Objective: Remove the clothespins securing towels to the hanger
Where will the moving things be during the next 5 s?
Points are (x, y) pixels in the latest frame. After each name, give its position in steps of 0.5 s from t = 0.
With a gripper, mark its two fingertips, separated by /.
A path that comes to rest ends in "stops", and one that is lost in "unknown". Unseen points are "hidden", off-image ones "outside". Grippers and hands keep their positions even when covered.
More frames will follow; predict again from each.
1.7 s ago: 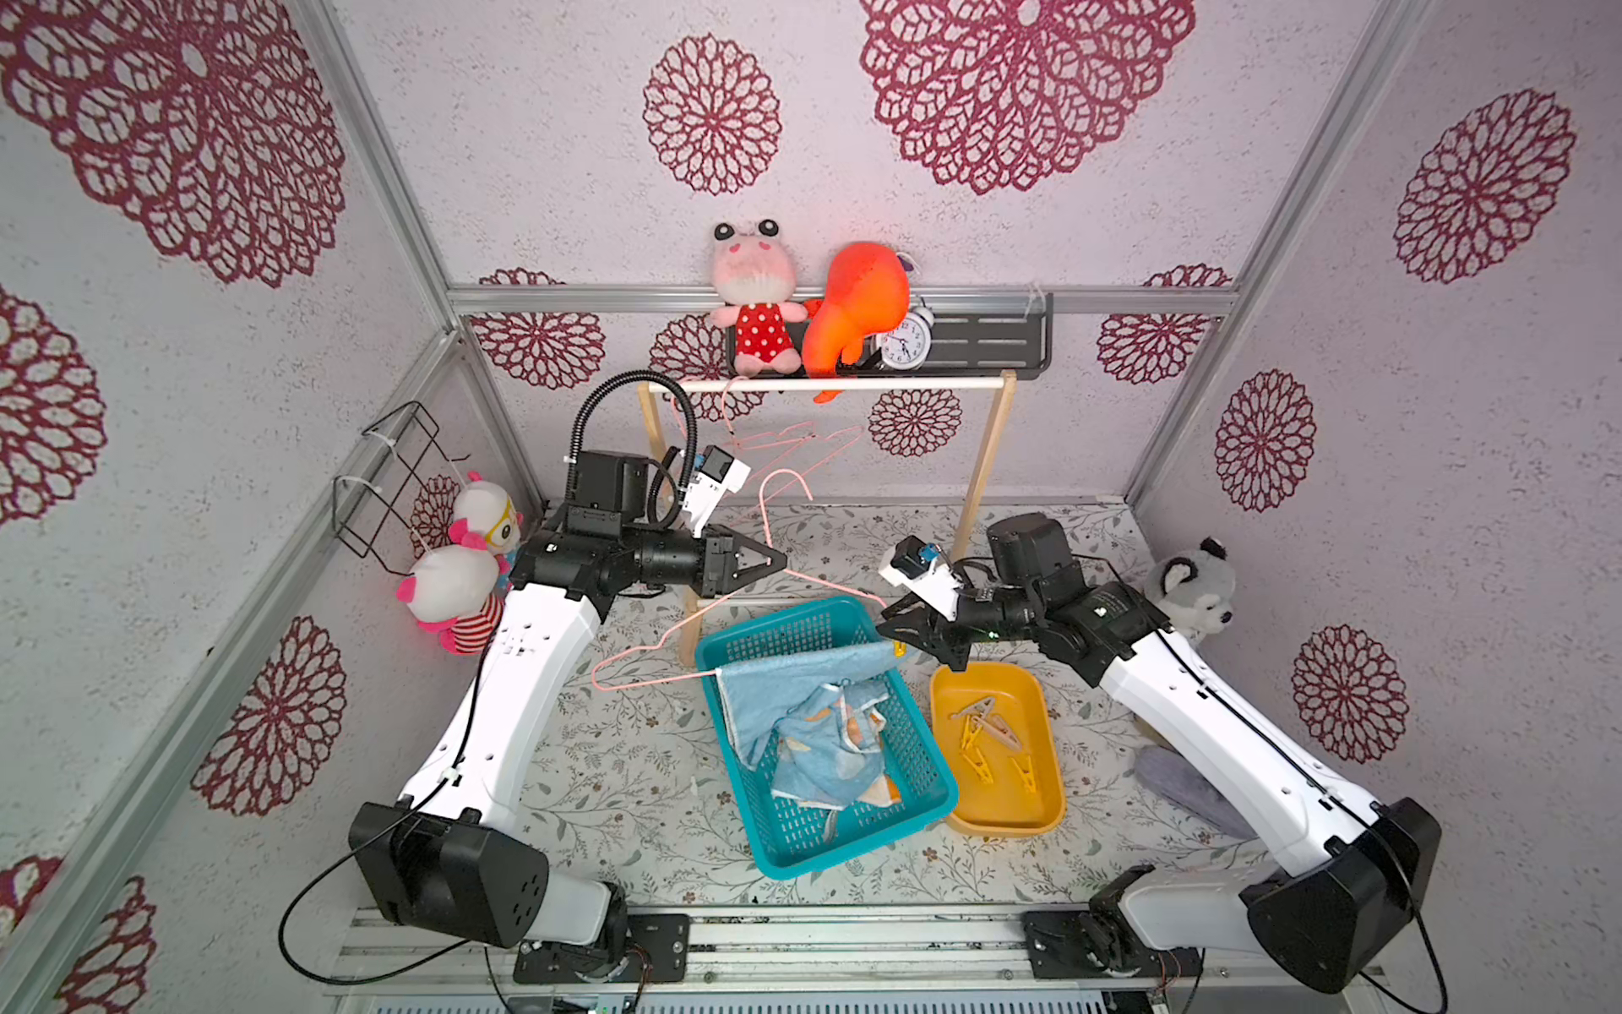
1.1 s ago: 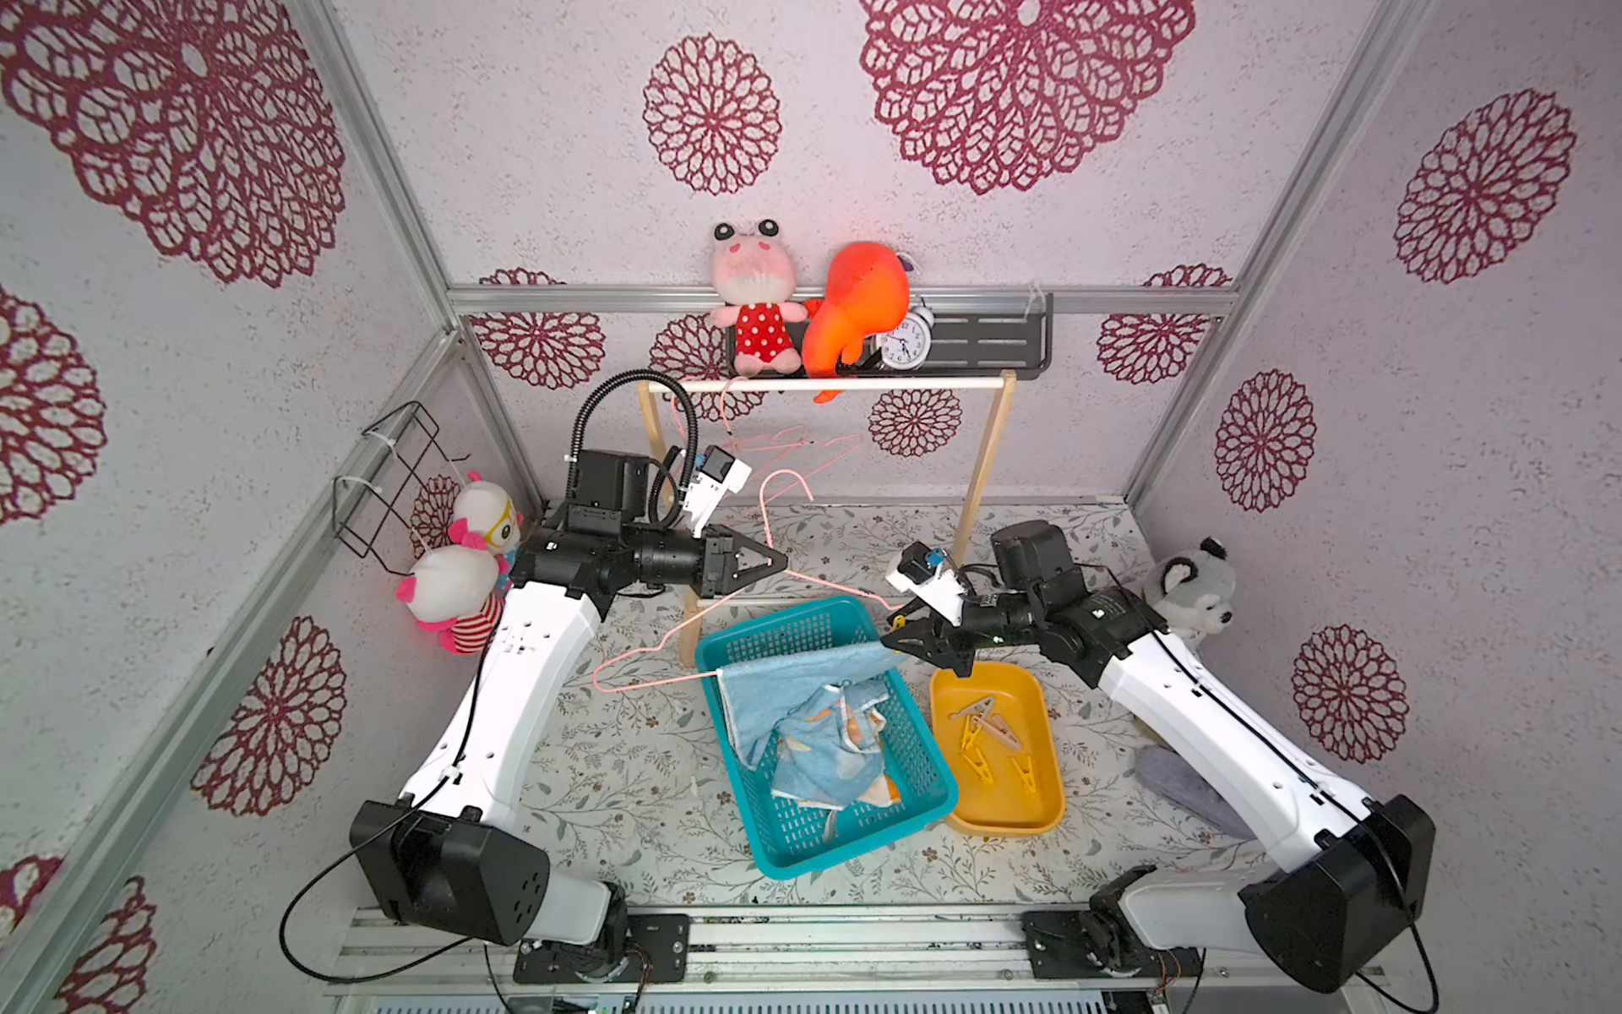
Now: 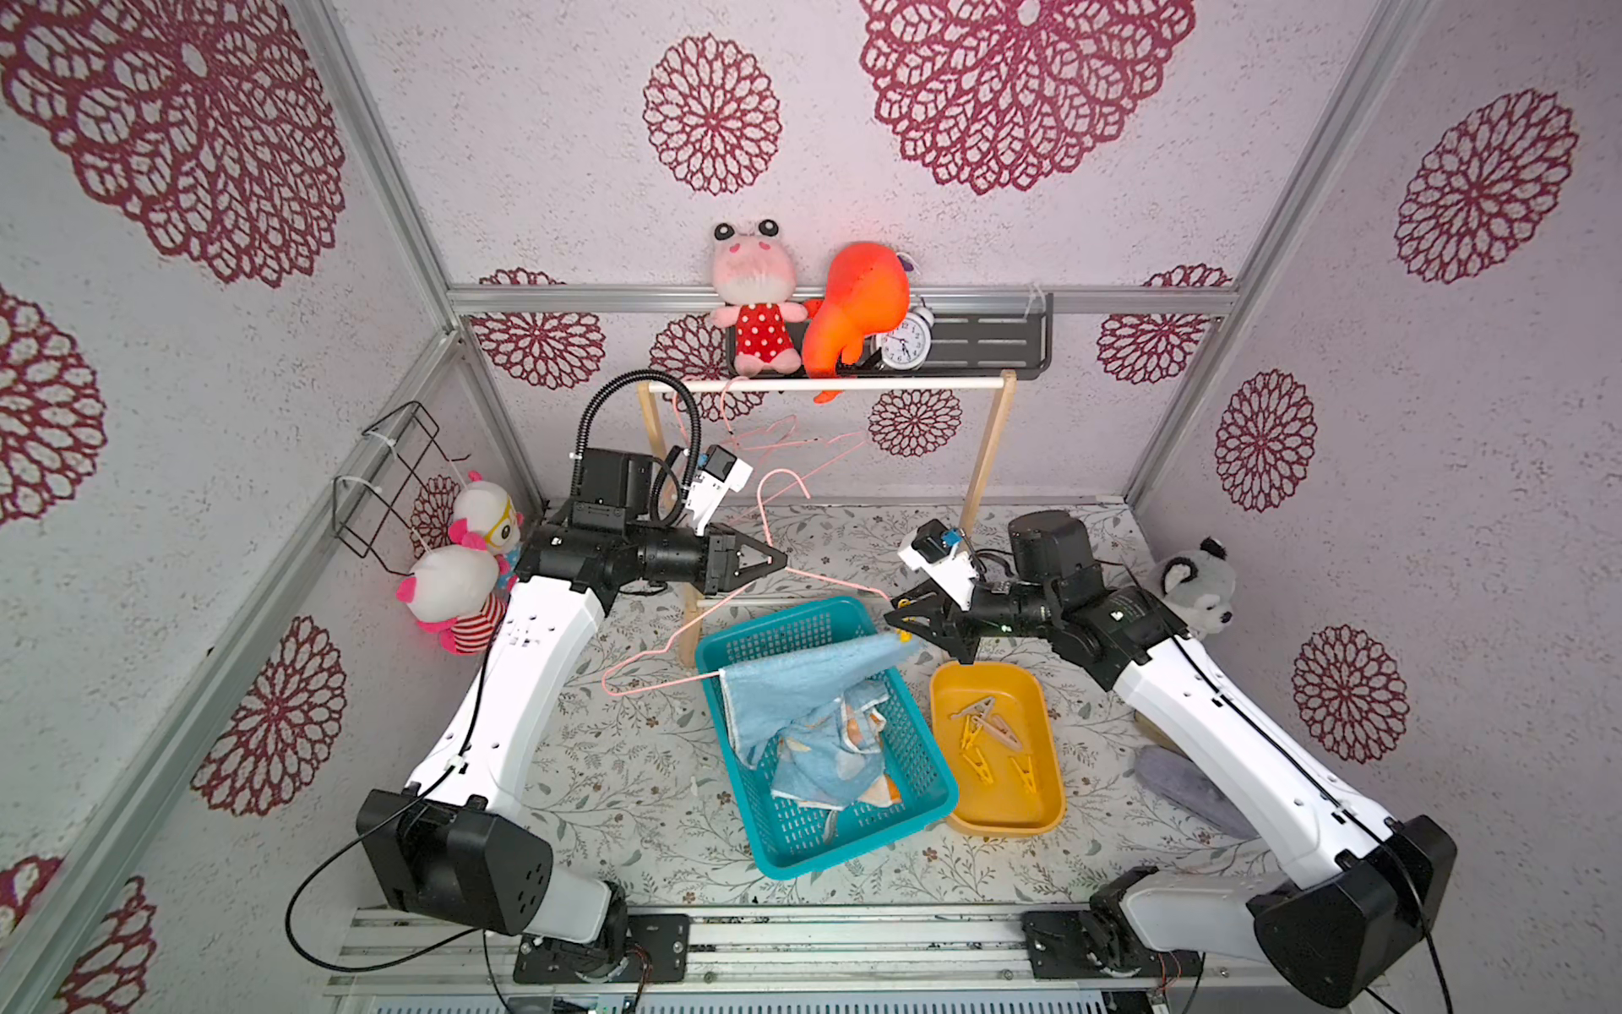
pink wire hanger: (753, 601) (721, 583) (690, 565) (659, 548) (654, 558) (647, 567) (641, 571) (641, 566) stops
light blue lettered towel: (806, 690) (783, 662) (760, 635) (738, 608) (709, 616) (695, 614) stops
yellow clothespin: (907, 634) hidden hidden hidden hidden hidden hidden hidden (750, 649) stops
teal plastic basket: (826, 735) (826, 735) (826, 735) (826, 735) (826, 735) (812, 743) (782, 762) (745, 786) (725, 793) stops
crumpled blue and orange towel: (831, 745) (831, 745) (831, 745) (831, 745) (831, 745) (820, 750) (797, 763) (766, 781) (750, 786) stops
robot's left gripper: (783, 560)/(785, 561) (775, 555)/(778, 556) (753, 541)/(757, 542) (663, 492)/(669, 494) (647, 487)/(654, 489) (648, 511)/(654, 512) (645, 505)/(651, 507) (641, 504)/(647, 506) (641, 503)/(647, 504) (626, 495)/(632, 496) (632, 495)/(637, 495)
robot's right gripper: (889, 617)/(893, 606) (928, 601)/(929, 600) (975, 660)/(976, 660) (940, 627)/(941, 626) (896, 599)/(898, 599) (870, 598)/(871, 598) (807, 648)/(808, 648) (750, 667)/(751, 667) (758, 659)/(762, 656) (763, 643)/(771, 639) (750, 625)/(761, 621)

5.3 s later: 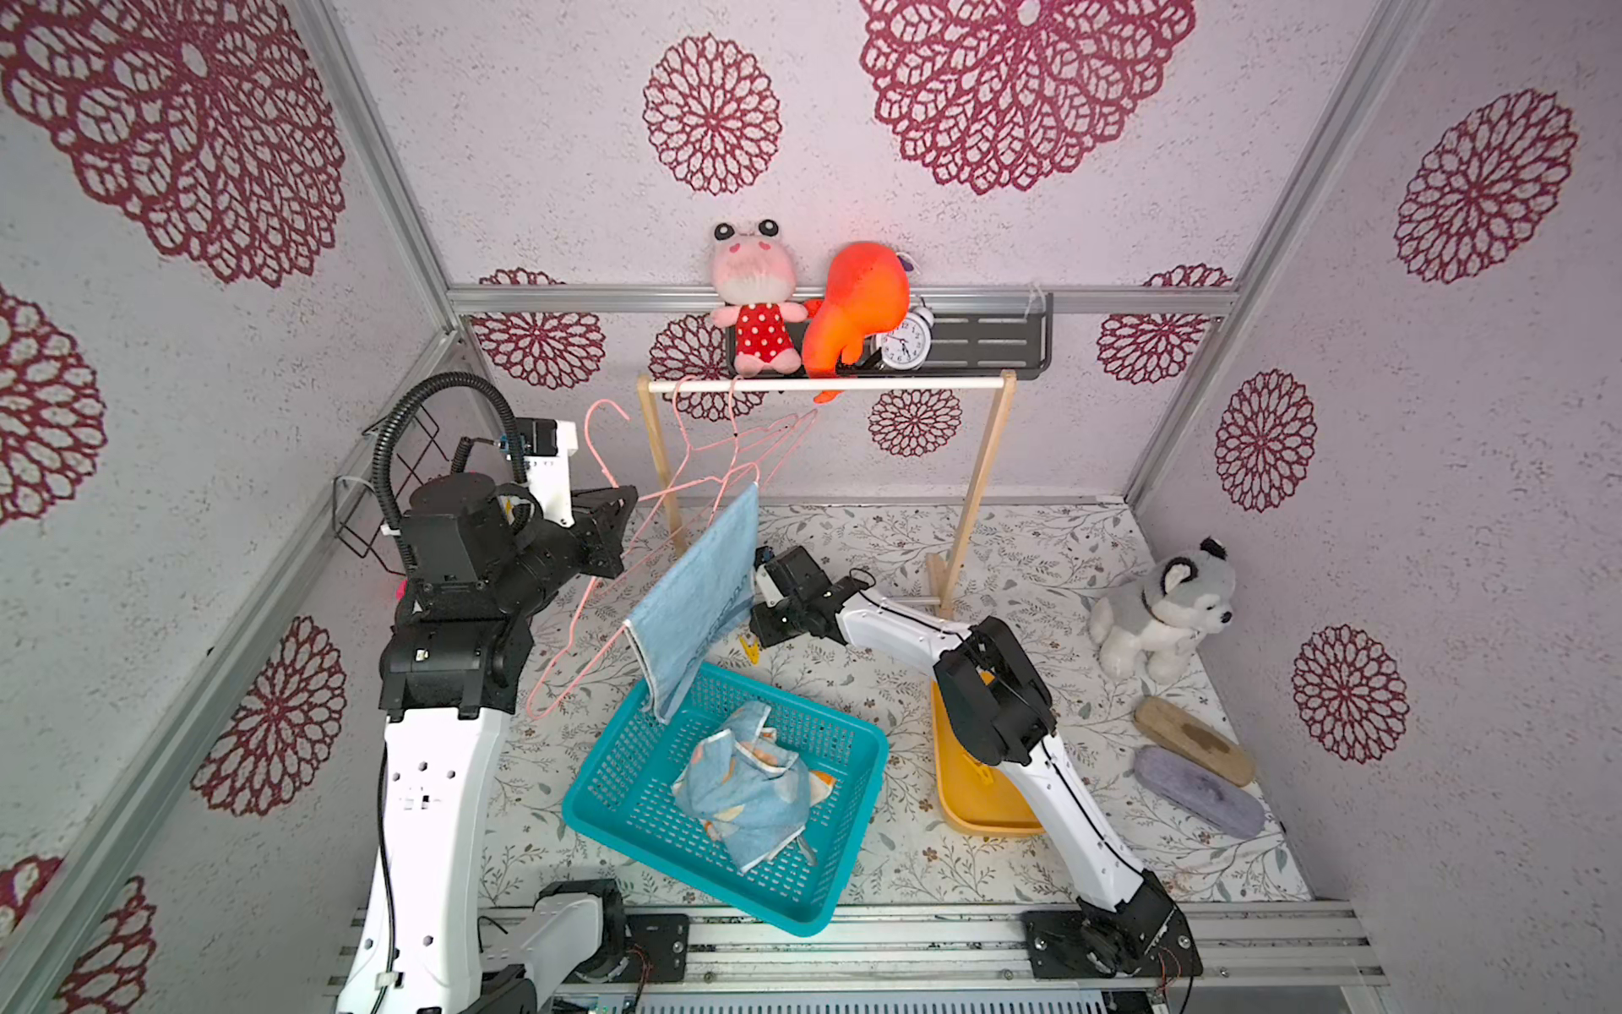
pink wire hanger: (634, 553) (631, 550) (631, 550) (633, 550) (648, 558) (662, 561) stops
light blue lettered towel: (692, 603) (689, 603) (689, 603) (694, 603) (706, 606) (718, 609) stops
yellow clothespin: (750, 649) (753, 659) (770, 657) (798, 665) hidden hidden hidden hidden (991, 763) stops
robot's left gripper: (629, 492)/(634, 493) (625, 491)/(631, 492) (626, 492)/(632, 492) (627, 492)/(632, 492) (648, 499)/(653, 499) (664, 501)/(669, 502) stops
robot's right gripper: (751, 626)/(762, 621) (740, 634)/(752, 629) (752, 628)/(755, 626) (778, 637)/(779, 637) (828, 607)/(829, 607) (970, 665)/(972, 665) (976, 718)/(999, 718) (883, 672)/(902, 662) (813, 695)/(829, 678) (796, 713)/(810, 695) (805, 703)/(811, 697)

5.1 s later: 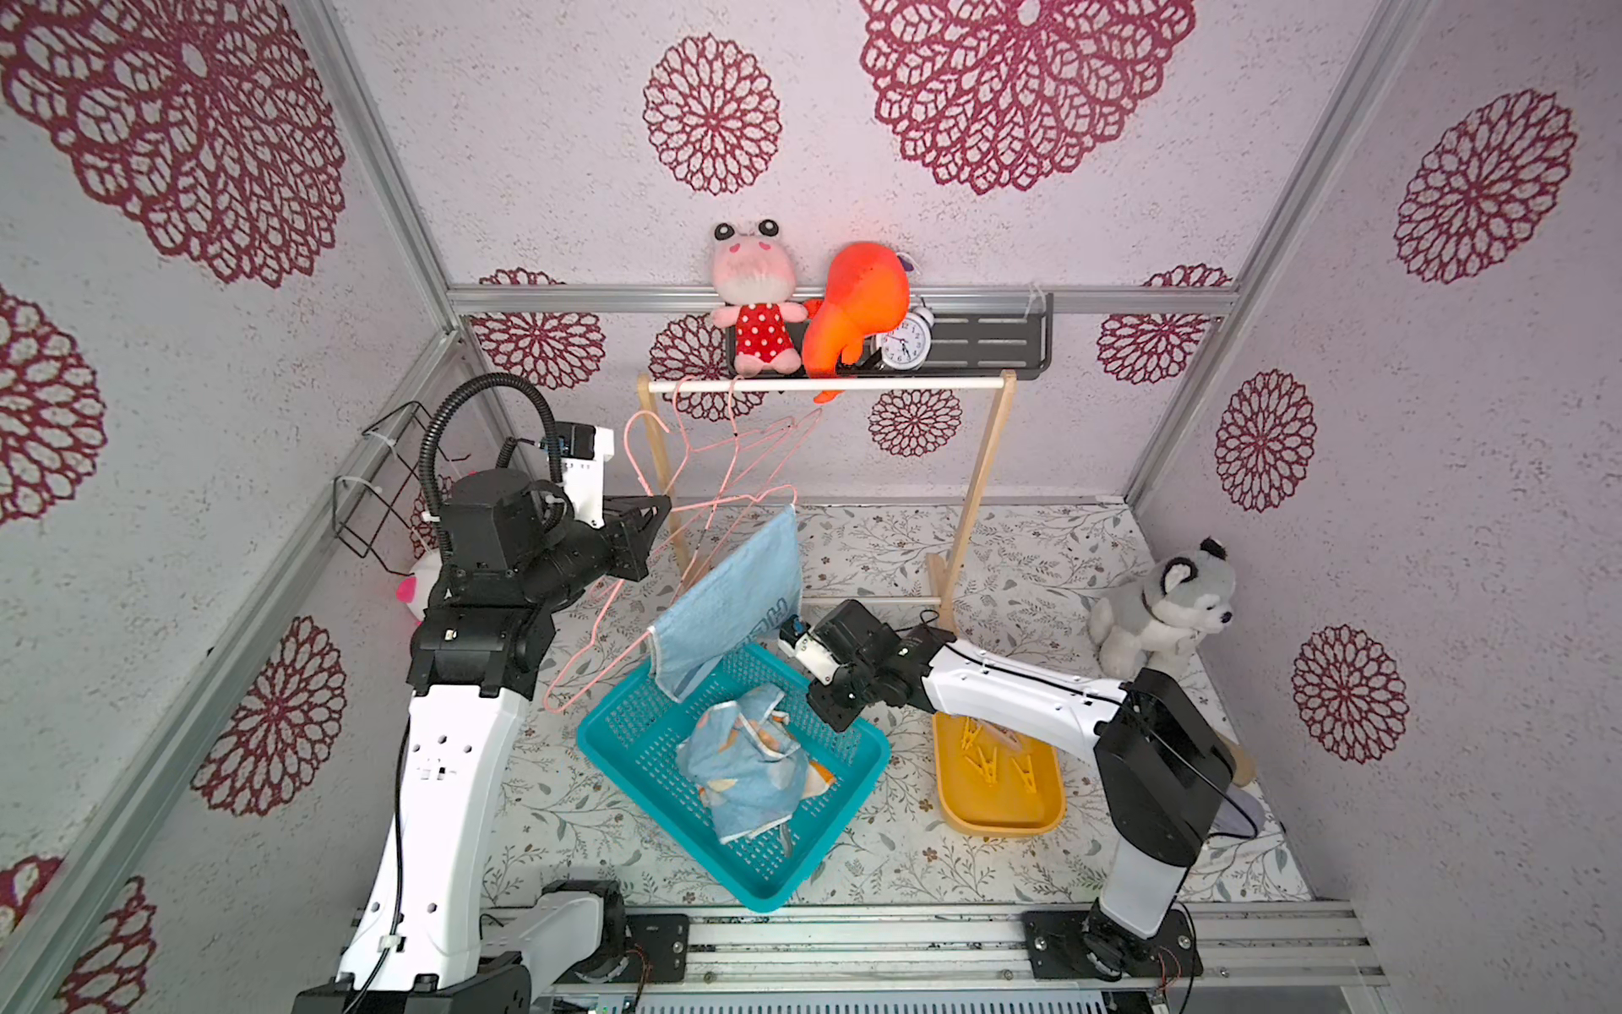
light blue lettered towel: (727, 603) (747, 607) (750, 614) stops
teal plastic basket: (732, 771) (793, 743) (812, 733) stops
crumpled blue and orange towel: (750, 763) (802, 743) (819, 737) stops
robot's right gripper: (815, 700)/(821, 694) (886, 694)/(894, 687) (883, 645)/(906, 630) (838, 577)/(858, 566) (827, 562)/(830, 560) (843, 578)/(843, 578) (822, 517)/(823, 516) (816, 524)/(827, 514) (811, 549)/(834, 535) (784, 550)/(804, 538) (806, 543)/(807, 542)

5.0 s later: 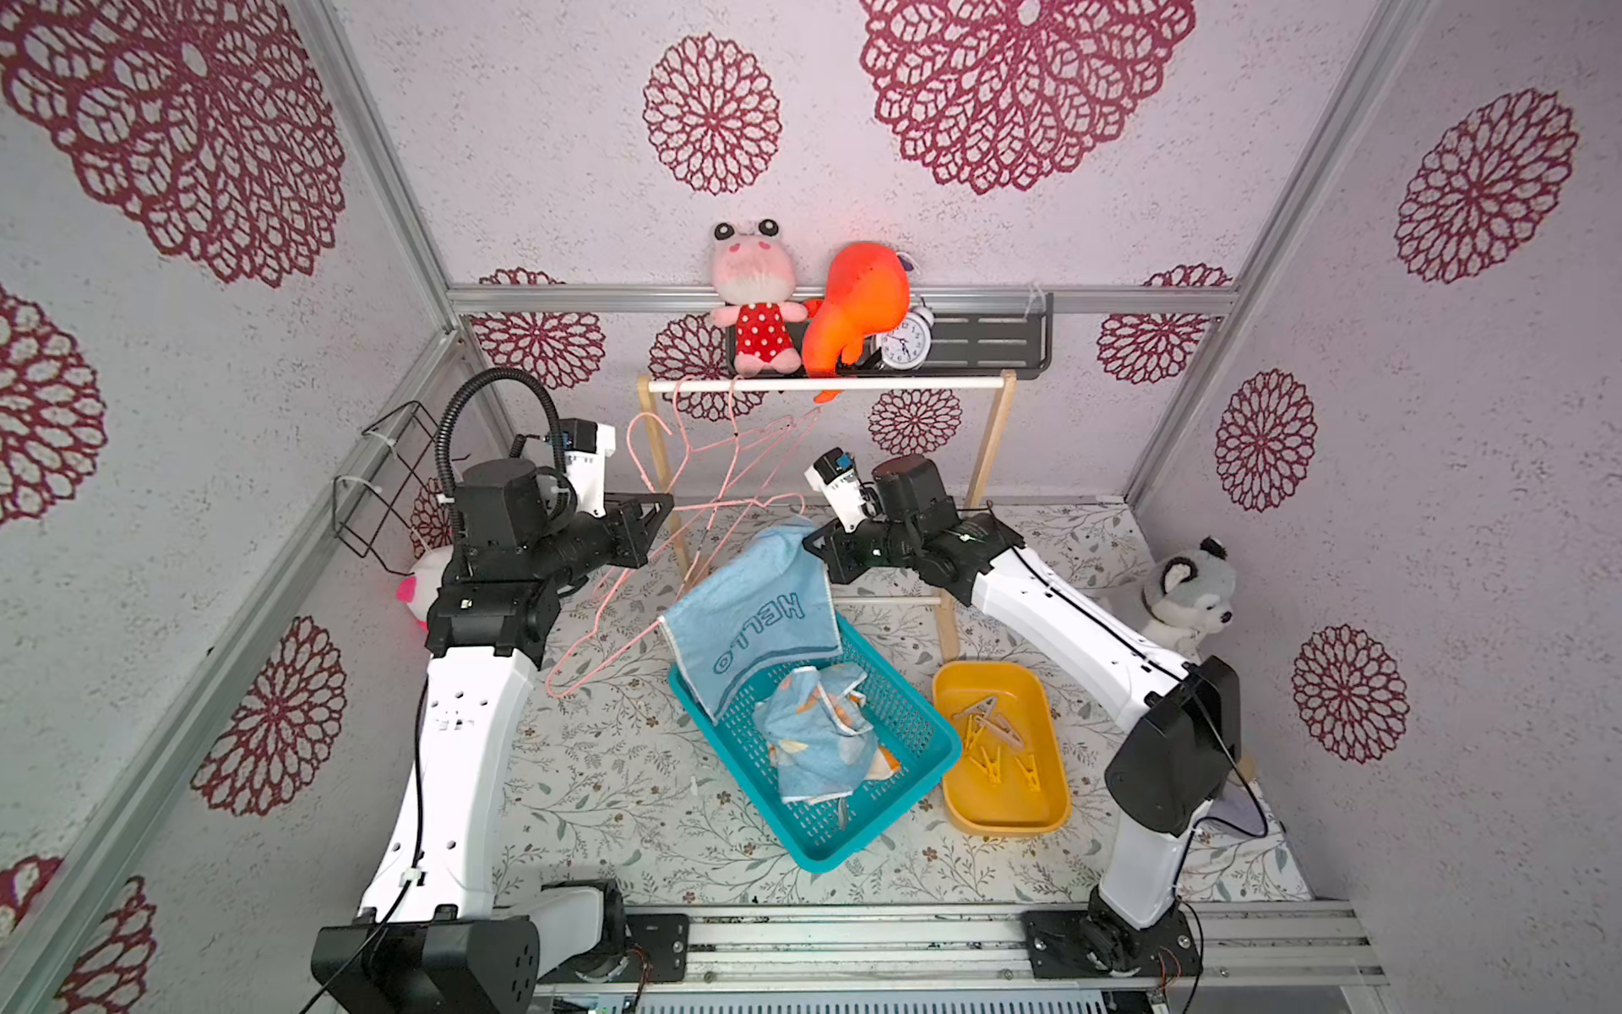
pink wire hanger: (672, 555) (666, 555) (662, 558) (674, 554) (711, 531) (758, 496) (784, 494) (798, 497) stops
light blue lettered towel: (755, 619) (792, 602) (832, 632) (833, 730) stops
robot's left gripper: (666, 501)/(670, 501) (663, 503)/(667, 503) (666, 508)/(671, 508) (681, 506)/(686, 507) (717, 476)/(723, 477) (776, 433)/(781, 434) (814, 422)/(819, 423) (806, 458)/(845, 467) (692, 484)/(772, 496) (551, 651)/(625, 626) (526, 679)/(593, 649)
robot's right gripper: (805, 544)/(806, 543) (810, 509)/(811, 508) (845, 532)/(846, 531) (832, 709)/(833, 708) (834, 731)/(849, 721) (864, 697)/(895, 675) (911, 688)/(948, 668) (937, 666)/(976, 652) (1036, 638)/(1088, 642) (1073, 674)/(1148, 695) (1099, 679)/(1169, 708)

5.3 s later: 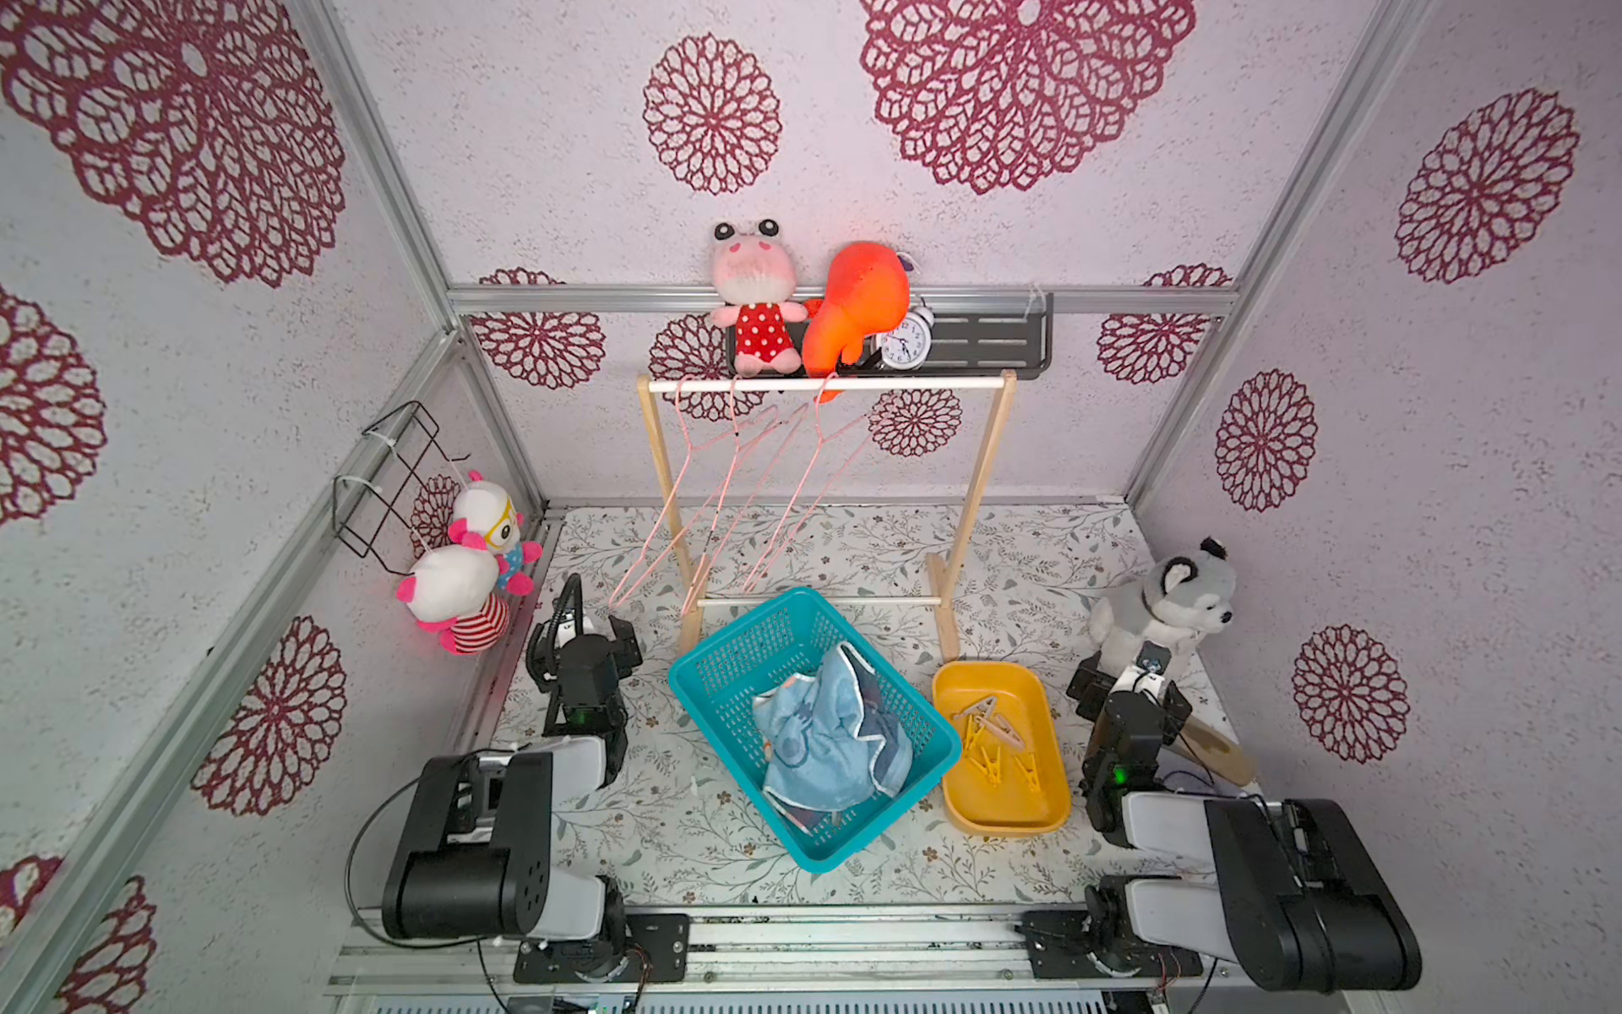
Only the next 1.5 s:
robot's right gripper: (1100, 656)/(1168, 684) (1068, 644)/(1132, 661) (1059, 643)/(1124, 657) (1047, 639)/(1111, 646)

